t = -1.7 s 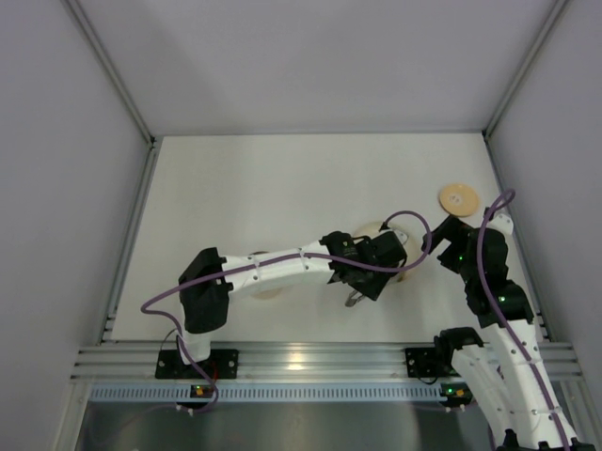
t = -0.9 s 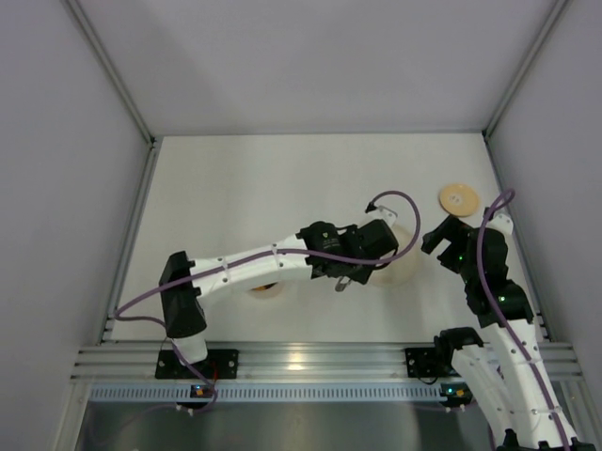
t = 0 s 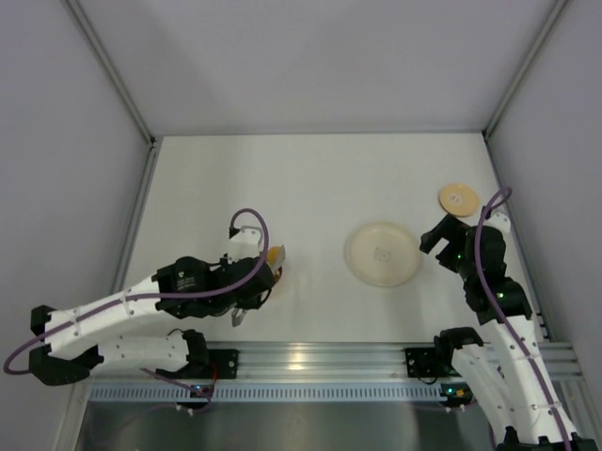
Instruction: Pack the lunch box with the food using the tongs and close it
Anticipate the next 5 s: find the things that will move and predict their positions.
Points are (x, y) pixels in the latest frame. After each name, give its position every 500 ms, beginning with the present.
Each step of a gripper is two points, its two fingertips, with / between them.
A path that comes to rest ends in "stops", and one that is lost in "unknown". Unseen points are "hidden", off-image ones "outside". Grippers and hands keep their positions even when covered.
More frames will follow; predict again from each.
metal tongs: (256, 287) (253, 290) (251, 292) (254, 290) (267, 273) (289, 243) (311, 213) (318, 204) stops
robot's left gripper: (246, 289)/(260, 292) (239, 294)/(254, 296) (238, 295)/(255, 297) (238, 296)/(256, 298) (257, 271)/(277, 274) (303, 207)/(320, 207) (308, 208)/(329, 209) (306, 211)/(331, 212) (305, 182)/(334, 183) (254, 224)/(287, 230) (239, 239)/(273, 247)
robot's right gripper: (424, 236)/(454, 252) (422, 238)/(452, 254) (422, 238)/(452, 254) (422, 238)/(452, 254) (421, 238)/(450, 254) (419, 239)/(448, 254) (420, 237)/(449, 252) (420, 238)/(449, 253) (422, 233)/(452, 249) (467, 205)/(487, 229) (460, 203)/(472, 224)

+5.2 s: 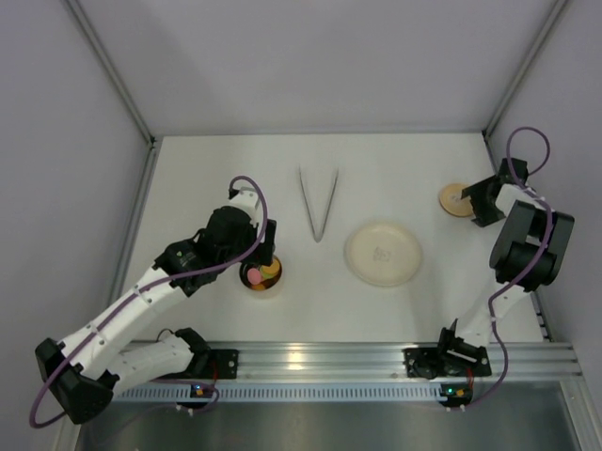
round tan lid: (458, 199) (458, 199) (458, 199) (456, 198) (449, 201) (443, 202) (443, 202) (443, 202) (441, 200) (438, 199) (439, 188)
robot's right gripper: (463, 200)/(473, 219) (464, 196)/(472, 213) (464, 206)/(470, 219) (467, 210)/(468, 213) (464, 214)/(464, 215) (460, 202)/(460, 202) (450, 204)/(455, 213) (447, 212)/(450, 221) (449, 209)/(451, 216) (449, 211)/(449, 211) (451, 201)/(451, 201)

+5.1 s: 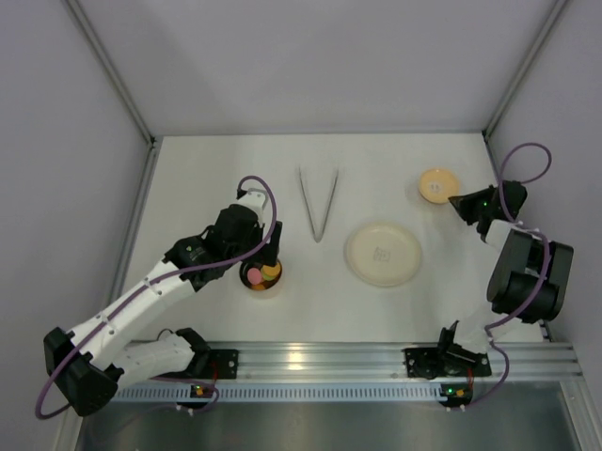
round tan lid: (439, 185) (380, 176) (297, 210) (271, 242) (257, 266) (258, 269) (261, 270) (268, 273) (273, 276) stops
round lunch box: (262, 274) (262, 274) (262, 274) (262, 274) (262, 274) (262, 274) (263, 275) (269, 279) (275, 281) stops
robot's left gripper: (244, 241)/(277, 250) (240, 239)/(273, 246) (218, 228)/(255, 230) (214, 228)/(251, 228) (215, 229)/(252, 229) (223, 233)/(259, 234) (224, 240)/(260, 238) (229, 254)/(263, 250) (233, 269)/(264, 264) (232, 280)/(261, 275) (243, 276)/(264, 269)
robot's right gripper: (451, 199)/(451, 199) (397, 185)/(398, 185) (315, 210)/(315, 210) (284, 239)/(285, 239) (275, 260)/(276, 260) (276, 262)/(277, 262) (281, 265)/(282, 265) (286, 267)/(287, 267) (294, 269)/(295, 269) stops

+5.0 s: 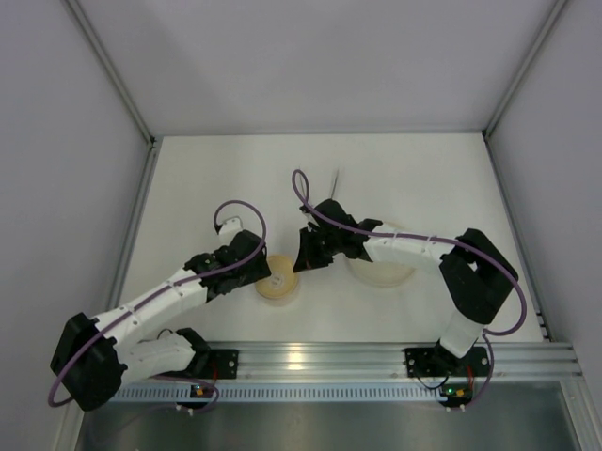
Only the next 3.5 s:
robot's left gripper: (243, 276)/(264, 269) (251, 272)/(265, 266) (256, 269)/(268, 264) (256, 270)/(268, 265) (256, 270)/(268, 265) (251, 271)/(266, 266) (234, 221)/(270, 214) (229, 187)/(268, 185)
robot's right gripper: (296, 270)/(297, 270) (296, 271)/(300, 270) (302, 264)/(310, 262) (294, 242)/(298, 241) (292, 264)/(294, 263) (289, 266)/(291, 265) (289, 201)/(320, 196) (413, 159)/(453, 169)

